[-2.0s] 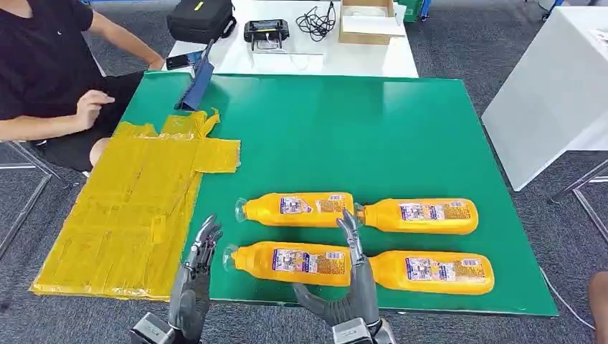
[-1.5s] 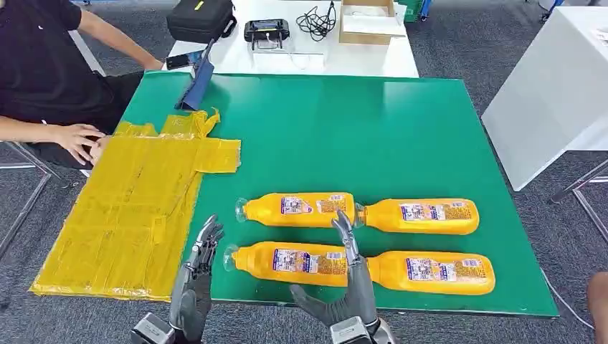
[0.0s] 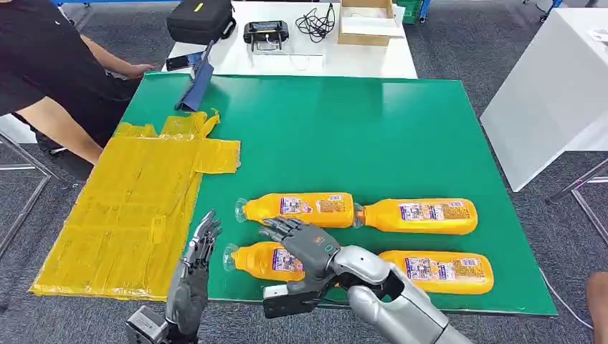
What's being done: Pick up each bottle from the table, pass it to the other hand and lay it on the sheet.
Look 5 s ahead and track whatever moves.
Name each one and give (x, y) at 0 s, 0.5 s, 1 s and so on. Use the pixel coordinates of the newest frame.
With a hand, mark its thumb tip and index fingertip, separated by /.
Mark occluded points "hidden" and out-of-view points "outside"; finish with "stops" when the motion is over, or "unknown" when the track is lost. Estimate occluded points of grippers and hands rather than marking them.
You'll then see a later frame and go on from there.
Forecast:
orange detergent bottle: (291, 263) (291, 262) (291, 262) (290, 254) (288, 235) (269, 233) (256, 237) (226, 248) (208, 259) (209, 264) (203, 233)
left robot hand: (184, 289)/(213, 211) (180, 288)/(208, 212) (176, 287)/(203, 213) (161, 282)/(190, 210) (128, 274)/(159, 209) (143, 281)/(143, 210) (215, 289)/(192, 215) (222, 286)/(189, 232) (220, 283)/(190, 231) (223, 283)/(198, 226) (224, 251)/(184, 213)
right robot hand: (288, 286)/(261, 230) (294, 286)/(269, 238) (300, 287)/(277, 246) (298, 280)/(282, 240) (293, 263)/(293, 220) (280, 275)/(286, 219) (269, 277)/(275, 219) (244, 290)/(245, 230) (230, 300)/(224, 239) (229, 304)/(224, 242) (239, 300)/(251, 215)
human hand on the right: (141, 74)/(155, 67) (124, 60)/(139, 59) (108, 46)/(122, 51) (101, 34)/(116, 40) outside outside outside outside outside outside outside

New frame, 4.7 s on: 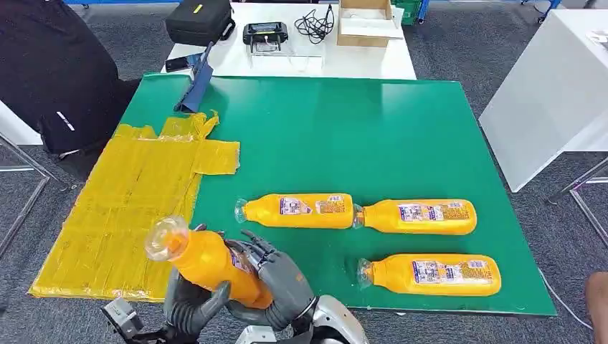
orange detergent bottle: (212, 265) (191, 224) (163, 217) (153, 213) (153, 214) (152, 212) (134, 183) (103, 141) (73, 98) (180, 55) (240, 43)
orange detergent bottle: (295, 210) (295, 210) (295, 210) (295, 210) (295, 210) (295, 210) (296, 202) (297, 189) (297, 176) (316, 152) (265, 173)
left robot hand: (226, 284)/(201, 226) (214, 240)/(184, 197) (191, 227)/(180, 183) (186, 222)/(186, 178) (185, 222)/(192, 173) (167, 214)/(189, 160) (150, 203)/(183, 151) (139, 196)/(175, 146) (128, 189)/(168, 142) (154, 201)/(170, 144) (185, 222)/(181, 156)
right robot hand: (231, 306)/(228, 241) (248, 292)/(265, 207) (264, 277)/(282, 195) (291, 237)/(297, 173) (318, 223)/(313, 171) (328, 235)/(321, 185) (327, 231)/(324, 186) (324, 221)/(327, 180) (320, 211)/(331, 174) (329, 200)/(353, 160) (295, 221)/(313, 172)
human hand on the left: outside outside outside (75, 130)/(79, 142) (113, 162)/(110, 179) (151, 178)/(145, 197) (134, 149)/(132, 167) (90, 107)/(94, 125) (47, 65)/(57, 83) (168, 29)/(177, 42) (230, 27)/(242, 36)

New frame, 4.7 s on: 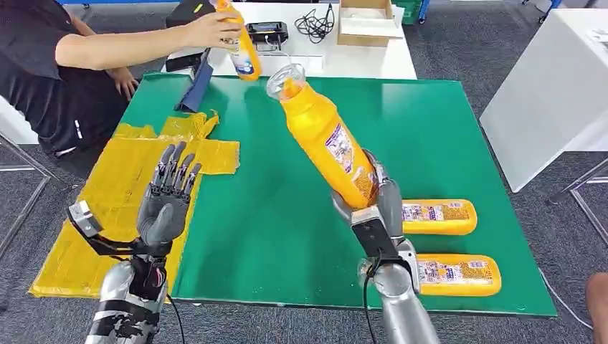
orange detergent bottle: (237, 38) (242, 46) (242, 46) (242, 46) (242, 46) (242, 46) (242, 46) (242, 46) (242, 46) (242, 46) (245, 49)
orange detergent bottle: (326, 141) (225, 195) (187, 223) (185, 226) (188, 229) (190, 205) (161, 220) (162, 226) (173, 227) (183, 227) (151, 217)
orange detergent bottle: (431, 275) (431, 275) (431, 275) (431, 275) (431, 275) (431, 275) (431, 275) (431, 275) (431, 275) (431, 274) (446, 272)
tablet with blue cover: (196, 83) (196, 83) (196, 83) (178, 83) (171, 81) (169, 81) (169, 81) (169, 81) (169, 81) (169, 81) (173, 84)
left robot hand: (168, 207)/(172, 145) (196, 232)/(186, 163) (210, 246)/(203, 168) (211, 247)/(207, 185) (220, 249)/(207, 195) (206, 229)/(190, 181) (182, 240)/(169, 197) (178, 249)/(163, 199) (180, 254)/(161, 196) (182, 258)/(159, 191) (192, 244)/(171, 175)
right robot hand: (333, 195)/(364, 153) (270, 239)/(279, 184) (238, 262)/(241, 206) (234, 265)/(234, 209) (237, 268)/(237, 211) (261, 253)/(282, 182) (299, 270)/(315, 193) (345, 282)/(353, 212) (394, 290)/(393, 231) (433, 295)/(427, 246) (453, 294)/(453, 253)
human hand on the left: (234, 15)/(241, 27) (228, 34)/(242, 43) (208, 61)/(206, 77) (193, 59)/(189, 76) (168, 53)/(179, 74) (127, 111)/(130, 125) outside outside outside (203, 191)/(209, 205) (190, 199)/(188, 223)

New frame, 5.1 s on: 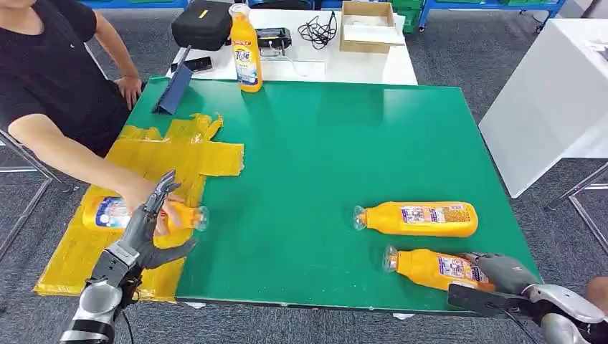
orange detergent bottle: (143, 215) (61, 198) (66, 160) (181, 67) (232, 59) stops
orange detergent bottle: (450, 272) (381, 239) (339, 170) (278, 164) (241, 185) (232, 197) (225, 207) (221, 214) stops
left robot hand: (195, 241)/(174, 171) (185, 244)/(188, 175) (224, 235)/(220, 159) (247, 243)/(242, 163) (244, 238)/(219, 173) (241, 242)/(214, 186) (237, 244)/(209, 195) (231, 243)/(203, 199) (229, 239)/(201, 202) stops
right robot hand: (458, 295)/(459, 255) (386, 271)/(394, 227) (329, 213)/(359, 175) (274, 213)/(304, 170) (238, 230)/(266, 186) (237, 242)/(254, 192) (236, 251)/(245, 198) (237, 255)/(241, 204) stops
human hand on the left: (182, 200)/(180, 225) (98, 181)/(85, 201) (71, 136)/(56, 154) (166, 40)/(180, 55) (217, 41)/(230, 54) (154, 73)/(163, 86) (116, 92)/(123, 105) outside outside outside outside

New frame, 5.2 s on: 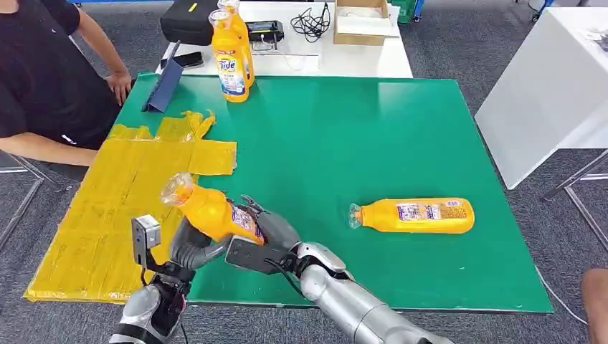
orange detergent bottle: (220, 219) (207, 213) (194, 208) (187, 212) (189, 217) (195, 213) (197, 212) (173, 210) (116, 200) (52, 188) (120, 133)
orange detergent bottle: (413, 216) (415, 216) (416, 217) (417, 218) (417, 218) (417, 218) (417, 218) (417, 218) (417, 221) (418, 225) (370, 197)
left robot hand: (230, 239)/(202, 203) (221, 233)/(205, 194) (213, 227)/(207, 184) (207, 230)/(208, 186) (207, 242)/(207, 195) (209, 247)/(212, 192) (185, 237)/(212, 178) (182, 229)/(214, 169) (183, 225)/(215, 164) (182, 222)/(216, 158) (198, 219)/(226, 155)
right robot hand: (235, 258)/(236, 203) (274, 241)/(274, 192) (314, 223)/(312, 180) (347, 214)/(351, 168) (404, 228)/(411, 171) (480, 247)/(474, 189) (475, 247)/(474, 196) (449, 244)/(448, 196) (439, 244)/(435, 200) (434, 244)/(427, 204) (377, 225)/(385, 185)
human hand on the left: outside outside outside outside outside (96, 95)/(116, 105) (183, 142)/(197, 157) (195, 178)/(192, 197) (123, 173)/(119, 193) (36, 158)/(36, 178) (108, 108)/(115, 125)
human hand on the right: (112, 93)/(120, 105) (114, 93)/(122, 104) (116, 93)/(123, 104) (118, 93)/(126, 104) (121, 94)/(128, 105) (123, 94)/(130, 105) (123, 94)/(130, 105) (122, 93)/(129, 104) (122, 94)/(129, 104) (122, 94)/(129, 104) (123, 88)/(131, 96)

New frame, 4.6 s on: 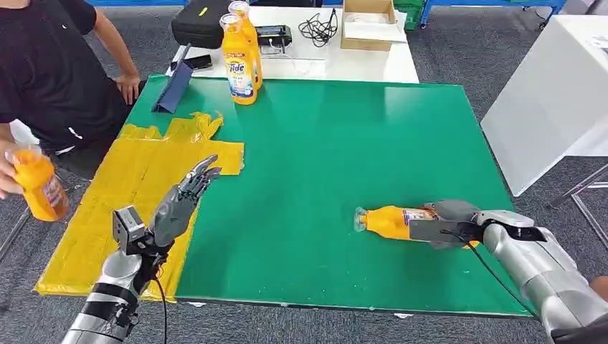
orange detergent bottle: (39, 185) (141, 120) (226, 73) stops
orange detergent bottle: (418, 226) (358, 190) (302, 162) (264, 197) (234, 231) (237, 243) (240, 241) (241, 236) (239, 229) (218, 216) (207, 217)
left robot hand: (182, 221)/(216, 157) (202, 218)/(229, 154) (225, 219)/(241, 151) (238, 225)/(241, 153) (248, 229)/(244, 158) (249, 223)/(245, 178) (254, 222)/(245, 183) (255, 221)/(246, 183) (255, 220)/(244, 183) (256, 225)/(252, 194) (260, 233)/(268, 204)
right robot hand: (433, 244)/(426, 205) (362, 220)/(374, 180) (299, 201)/(327, 158) (259, 237)/(288, 196) (227, 270)/(257, 230) (229, 281)/(258, 241) (231, 280)/(261, 241) (244, 260)/(267, 212) (263, 229)/(275, 167) (326, 191)/(332, 135) (349, 182)/(346, 126)
human hand on the left: (19, 155)/(19, 175) (131, 97)/(139, 113) (224, 54)/(239, 66) (167, 90)/(172, 102) (121, 119)/(118, 131) outside outside outside outside outside outside
human hand on the right: (122, 94)/(129, 104) (124, 86)/(131, 94) (123, 80)/(131, 86) (120, 85)/(128, 94) (118, 90)/(126, 101) stops

